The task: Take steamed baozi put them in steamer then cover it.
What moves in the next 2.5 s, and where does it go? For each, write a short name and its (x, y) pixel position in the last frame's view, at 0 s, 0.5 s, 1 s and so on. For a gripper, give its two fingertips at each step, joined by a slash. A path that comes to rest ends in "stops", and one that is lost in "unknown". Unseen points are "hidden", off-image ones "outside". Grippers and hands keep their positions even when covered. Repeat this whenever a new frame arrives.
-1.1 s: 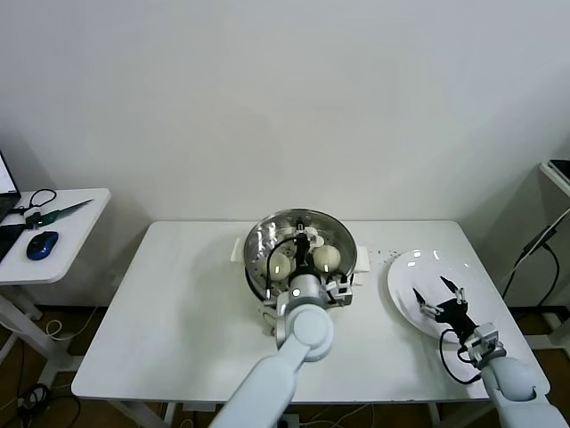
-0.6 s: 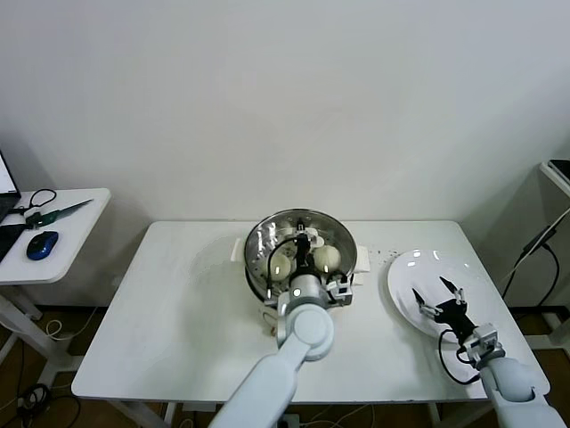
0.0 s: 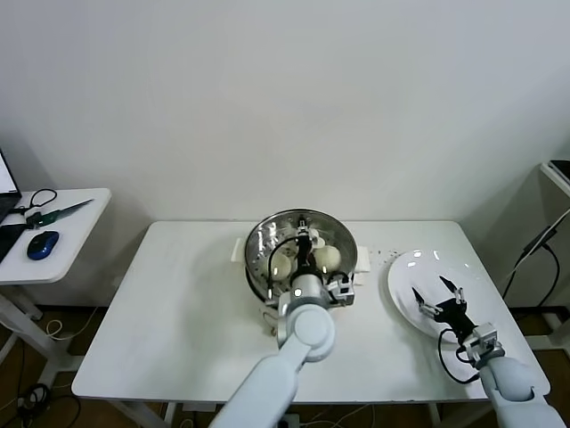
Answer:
robot's left gripper: (301, 216)/(302, 222) (297, 211)/(300, 233) (267, 217)/(273, 244) (220, 223)/(238, 249) (181, 246)/(211, 267) (159, 273)/(197, 284)
robot's right gripper: (440, 281)/(412, 292) (440, 278)/(413, 290) (439, 275)/(411, 286) (442, 272)/(413, 282) (439, 271)/(409, 282) (439, 270)/(409, 281)

